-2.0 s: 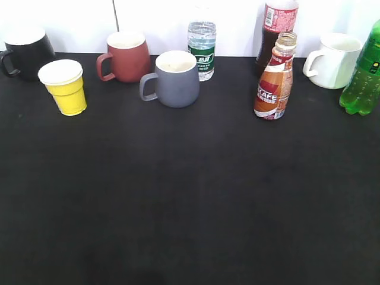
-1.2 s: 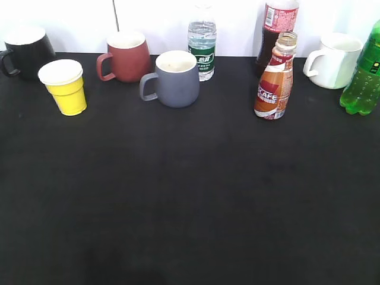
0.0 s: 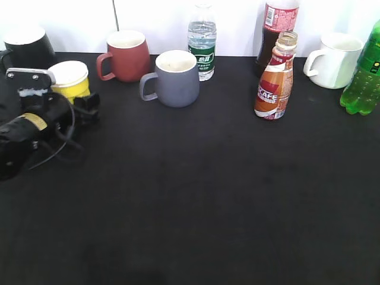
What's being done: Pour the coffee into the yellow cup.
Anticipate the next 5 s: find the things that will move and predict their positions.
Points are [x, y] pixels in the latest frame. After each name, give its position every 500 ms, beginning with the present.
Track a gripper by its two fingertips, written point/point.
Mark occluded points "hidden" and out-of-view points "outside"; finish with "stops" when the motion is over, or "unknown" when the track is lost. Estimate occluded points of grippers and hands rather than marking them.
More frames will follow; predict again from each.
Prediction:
yellow paper cup: [71, 87] [161, 94] [168, 96] [172, 96] [172, 96] [172, 96] [233, 106] [257, 96] [258, 92] stops
Nescafe coffee bottle: [275, 78] [275, 78] [275, 78] [275, 78] [275, 78] [279, 75] [303, 14] [301, 19] [303, 23] stops
robot's left gripper: [77, 98]/[97, 99] [176, 108]/[187, 123] [186, 108]/[197, 124] [185, 109]/[196, 124] [185, 109]/[196, 124] [185, 109]/[196, 124] [236, 120]/[247, 142] [264, 109]/[278, 132] stops
robot's right gripper: outside outside outside outside [264, 105]/[293, 97] [256, 97]/[277, 92] [277, 46]/[302, 18] [284, 49]/[298, 6] [296, 34]/outside stops

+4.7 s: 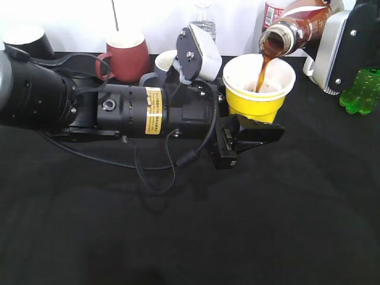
yellow paper cup: [258, 92] [258, 92] [258, 93] [258, 93] [258, 98] [255, 95] [184, 75] [62, 46] [74, 82] [75, 85] [75, 88]
Nescafe coffee bottle: [303, 25] [303, 26] [303, 27] [303, 28] [304, 27] [310, 16] [315, 8] [315, 7] [315, 7] [304, 40] [293, 74]
robot's left gripper: [264, 108]/[278, 131] [264, 108]/[278, 131] [264, 109]/[278, 131] [264, 109]/[278, 132] [264, 115]/[277, 139] [264, 114]/[277, 137] [195, 45]/[209, 62] [71, 52]/[90, 58] [82, 91]/[99, 97] [68, 103]/[94, 108] [67, 103]/[91, 113]
robot's right gripper: [297, 34]/outside [297, 34]/outside [298, 34]/outside [298, 34]/outside [299, 33]/outside [298, 31]/outside [289, 16]/[318, 3] [288, 15]/[318, 2] [288, 15]/[318, 2] [284, 27]/[312, 15] [270, 97]/[293, 92]

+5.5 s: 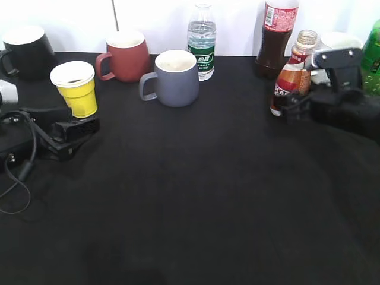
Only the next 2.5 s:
robot's left gripper: [71, 114]/[94, 123] [40, 127]/[72, 131] outside outside stops
robot's right gripper: [278, 102]/[308, 96] [330, 109]/[367, 104] outside outside stops

